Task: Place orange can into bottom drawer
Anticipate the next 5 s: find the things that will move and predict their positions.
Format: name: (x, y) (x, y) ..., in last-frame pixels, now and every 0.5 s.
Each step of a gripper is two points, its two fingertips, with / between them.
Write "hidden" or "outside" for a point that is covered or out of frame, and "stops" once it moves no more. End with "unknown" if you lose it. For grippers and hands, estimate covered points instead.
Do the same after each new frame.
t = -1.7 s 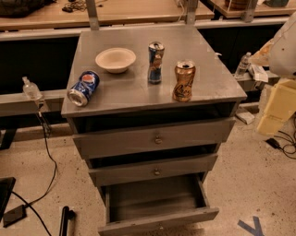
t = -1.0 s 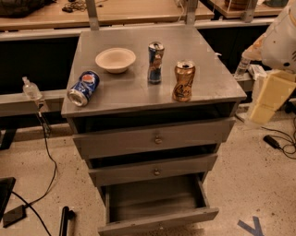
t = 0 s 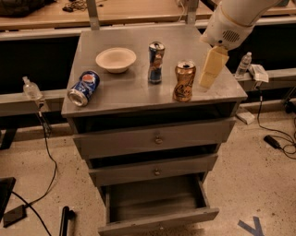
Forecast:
orange can: (184, 81) (184, 81) (184, 81) (184, 81) (184, 82) (185, 79) (187, 80) (187, 89) (174, 113) (159, 148) (159, 169)
robot gripper with yellow fingers: (203, 90)/(200, 40) (189, 90)/(190, 46) (182, 92)/(184, 51) (179, 92)/(181, 58) (178, 86)/(179, 69) (180, 83)/(182, 65) (182, 85)/(182, 65) (183, 93)/(182, 71) (171, 116)/(173, 95) (160, 150)/(163, 130) (161, 171)/(163, 152)

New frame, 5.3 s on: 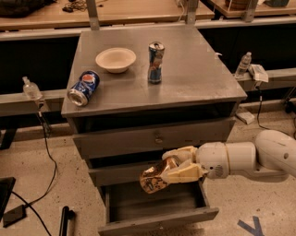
orange can: (160, 175) (171, 182) (179, 191) (181, 196) (179, 195) (182, 186) (189, 186) (191, 186) (187, 189) (182, 194) (179, 198)
robot gripper with yellow fingers: (162, 177)/(164, 158) (174, 182)/(175, 166) (183, 189)/(184, 177) (183, 195)/(185, 184) (182, 190)/(184, 182) (184, 182)/(186, 176) (191, 182)/(192, 178) (192, 182)/(194, 180) (189, 184)/(190, 183) (183, 188)/(185, 189) (180, 192)/(182, 194)

